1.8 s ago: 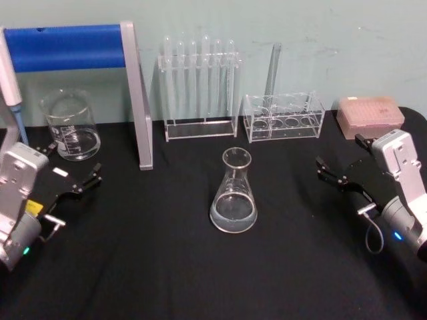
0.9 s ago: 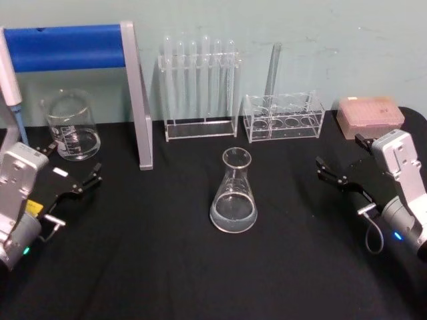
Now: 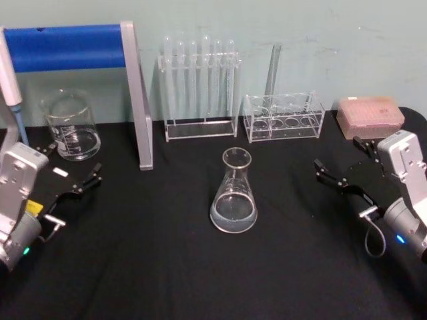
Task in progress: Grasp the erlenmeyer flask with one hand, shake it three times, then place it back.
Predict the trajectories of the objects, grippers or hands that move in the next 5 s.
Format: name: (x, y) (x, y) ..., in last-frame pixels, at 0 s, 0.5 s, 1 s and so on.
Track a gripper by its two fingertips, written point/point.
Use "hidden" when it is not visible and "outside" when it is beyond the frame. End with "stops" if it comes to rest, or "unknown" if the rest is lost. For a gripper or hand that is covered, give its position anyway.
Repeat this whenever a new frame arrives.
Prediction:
glass erlenmeyer flask: (234, 193) (234, 193) (234, 193) (234, 193) (234, 193) (234, 193) (234, 193) (234, 193) (234, 189) (238, 164) (245, 158)
robot's right gripper: (319, 162)/(356, 140) (303, 177)/(339, 155) (271, 193)/(303, 169) (243, 197)/(274, 172) (225, 187)/(256, 162) (215, 176)/(246, 151) (214, 173)/(245, 148) (219, 169)/(239, 152) (221, 162)/(236, 151) (228, 133)/(244, 122) (235, 128)/(251, 117)

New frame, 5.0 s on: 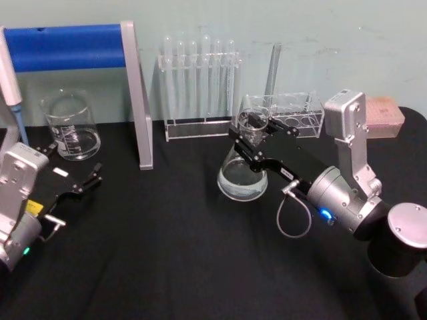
glass erlenmeyer flask: (245, 158) (219, 172) (183, 196) (201, 183) (244, 160) (287, 139) (270, 146) (219, 170) (222, 168) (240, 158) (268, 146)
robot's right gripper: (235, 128)/(251, 117) (207, 141)/(222, 129) (168, 166)/(183, 152) (182, 156)/(197, 143) (236, 124)/(252, 114) (281, 107)/(299, 100) (268, 113)/(286, 106) (204, 140)/(220, 129) (168, 162)/(184, 149) (196, 143)/(212, 132) (265, 111)/(282, 103)

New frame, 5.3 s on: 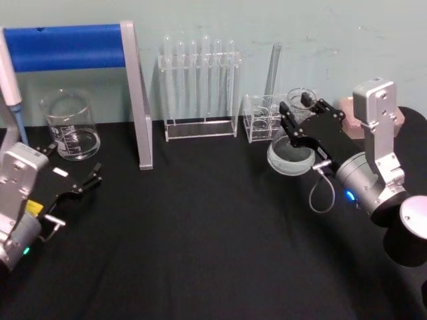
glass erlenmeyer flask: (294, 135) (259, 151) (225, 167) (196, 186) (205, 181) (253, 153) (274, 142) (269, 144) (243, 155) (233, 165) (231, 174)
robot's right gripper: (286, 105)/(304, 97) (267, 111)/(284, 103) (218, 131)/(235, 121) (178, 158)/(194, 145) (183, 155)/(199, 142) (247, 119)/(264, 110) (285, 105)/(302, 98) (268, 111)/(285, 103) (231, 125)/(248, 116) (222, 134)/(239, 124) (219, 146)/(235, 136)

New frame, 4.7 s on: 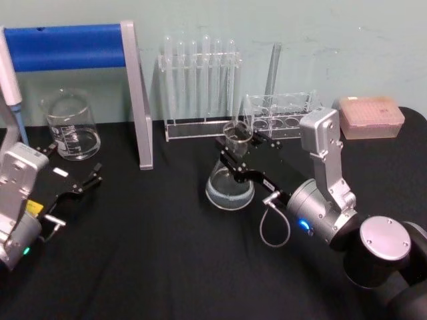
glass erlenmeyer flask: (232, 169) (230, 178) (228, 187) (228, 191) stops
robot's right gripper: (221, 139)/(237, 129) (218, 151)/(233, 140) (216, 160)/(231, 149) (215, 165)/(230, 154) (215, 165)/(230, 155) (209, 170)/(237, 150) (207, 172)/(240, 149) (224, 184)/(256, 158) (254, 187)/(287, 163) (297, 148)/(335, 132) (296, 137)/(334, 122)

